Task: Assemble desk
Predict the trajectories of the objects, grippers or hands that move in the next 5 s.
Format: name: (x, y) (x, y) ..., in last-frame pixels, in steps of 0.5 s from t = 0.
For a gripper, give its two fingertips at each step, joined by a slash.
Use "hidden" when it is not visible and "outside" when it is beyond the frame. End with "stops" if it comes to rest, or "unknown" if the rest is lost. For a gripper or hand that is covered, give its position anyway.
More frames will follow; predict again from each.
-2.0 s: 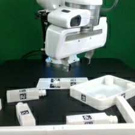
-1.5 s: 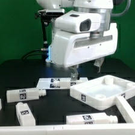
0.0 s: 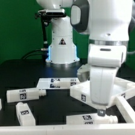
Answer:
white table leg: (90, 120) (90, 120) (90, 120) (88, 119) (88, 118) (75, 116) (75, 116) (75, 116) (75, 116) (75, 115) (63, 101)
gripper: (102, 113)/(104, 103) (104, 117)/(105, 106) (101, 123)/(103, 111) (102, 120)/(103, 114) (102, 119)/(103, 114) (81, 111)/(84, 107) (80, 111)/(83, 107) (86, 115)/(88, 106) (79, 120)/(82, 110) (79, 119)/(81, 114) (68, 100)/(67, 96)

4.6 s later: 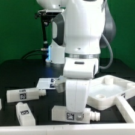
white table leg: (74, 115) (61, 98) (55, 92) (47, 85) (39, 79) (31, 78) (25, 77) (26, 80) (26, 83) (27, 86) (27, 86)
gripper: (79, 119)/(81, 114) (65, 96)/(63, 93) (64, 96)/(62, 92) (45, 86)/(41, 82) (43, 77)/(39, 74) (40, 77)/(36, 74) (30, 80)/(29, 76) (31, 85)/(30, 80) (30, 87)/(29, 83) (30, 84)/(29, 74) (41, 77)/(46, 68)

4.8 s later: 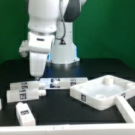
white square tabletop: (104, 92) (104, 92) (104, 92) (104, 92) (104, 92) (104, 92) (104, 92) (104, 92) (103, 88) (105, 80) (100, 81)
gripper: (36, 79)/(37, 69) (41, 77)/(50, 69) (50, 75)/(67, 72) (57, 76)/(76, 74) (81, 88)/(97, 84) (74, 97)/(90, 92) (76, 105)/(91, 99) (82, 103)/(86, 101) (83, 99)/(84, 98) (78, 83)/(79, 83) (71, 85)/(72, 85)

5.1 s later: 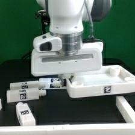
white square tabletop: (99, 81) (93, 86) (84, 95) (85, 111) (86, 113) (86, 115) stops
gripper: (66, 86)/(68, 85) (56, 89)/(57, 89) (44, 98)/(46, 97) (46, 113)/(48, 113) (45, 115)/(47, 115) (44, 118)/(46, 118) (44, 119)/(47, 119) (39, 107)/(55, 107) (46, 94)/(70, 94) (60, 82)/(81, 79) (62, 81)/(80, 75)

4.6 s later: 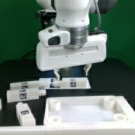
white table leg: (71, 83) (71, 83) (71, 83) (71, 83) (71, 83) (71, 83) (72, 83) (76, 83) (86, 84) (91, 85) (92, 85)
gripper: (61, 80)/(82, 76) (63, 81)/(80, 75) (73, 78)/(82, 72) (78, 80)/(81, 73) (78, 81)/(82, 75) (77, 87)/(81, 80) (74, 89)/(78, 83) (79, 87)/(82, 84) (84, 88)/(91, 87) (88, 88)/(97, 87) (81, 82)/(99, 82)

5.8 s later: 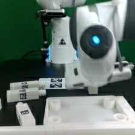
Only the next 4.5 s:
white table leg: (92, 85) (92, 85) (92, 85) (93, 84) (94, 78) (96, 76) (100, 73) (120, 76) (124, 80) (126, 82)
gripper: (88, 87)/(107, 84) (87, 86)/(106, 84) (86, 86)/(105, 86) (89, 87)/(100, 87) (90, 76)/(99, 76) (92, 74)/(102, 74) (95, 62)/(106, 60) (113, 62)/(126, 60) (117, 64)/(129, 62) (119, 65)/(131, 63)

